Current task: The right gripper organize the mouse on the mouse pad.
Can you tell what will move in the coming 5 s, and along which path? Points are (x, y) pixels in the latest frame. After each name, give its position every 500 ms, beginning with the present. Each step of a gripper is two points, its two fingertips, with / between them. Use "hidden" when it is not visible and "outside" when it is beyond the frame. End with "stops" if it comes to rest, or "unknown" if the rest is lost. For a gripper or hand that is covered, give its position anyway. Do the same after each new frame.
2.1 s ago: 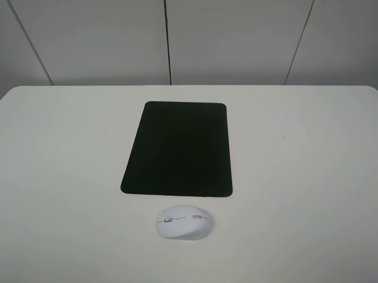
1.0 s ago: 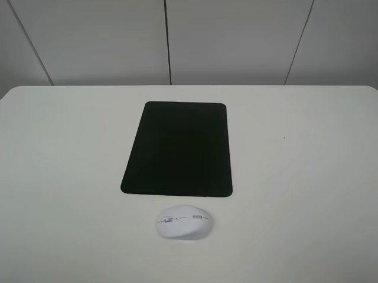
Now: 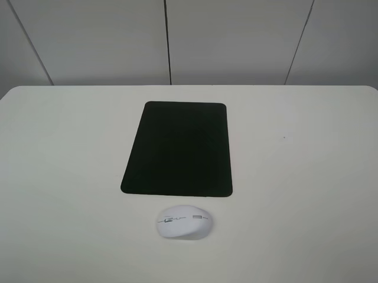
white computer mouse: (184, 222) (184, 222) (184, 222) (184, 222) (184, 222) (184, 222) (184, 224) (184, 225) (183, 224) (182, 223) (178, 218)
black robot gripper: outside outside outside (200, 213)/(198, 175) (188, 234)/(188, 195) (187, 240)/(187, 201) (186, 242)/(186, 204) (185, 244)/(185, 208) (184, 243)/(184, 212) (184, 239)/(184, 214) (179, 234)/(179, 208)

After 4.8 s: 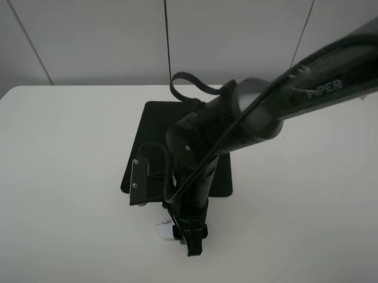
white computer mouse: (182, 223) (172, 207) (174, 152) (189, 131) (183, 127) (185, 135) stops
black robot gripper: (184, 239)/(184, 214) (171, 223)/(174, 198) (162, 161)/(187, 146) (176, 135)/(203, 130) (171, 130)/(196, 128) (172, 137)/(197, 134) (173, 138)/(198, 135) (167, 139)/(205, 134) (167, 129)/(208, 125) (174, 118)/(217, 113) (217, 121)/(258, 115)

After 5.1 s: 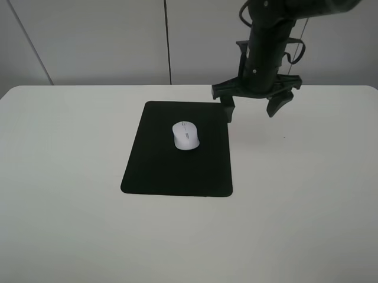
black robot gripper: (229, 123)/(270, 117) (302, 130)/(352, 133) (342, 115)/(377, 119) outside outside outside outside outside outside outside outside

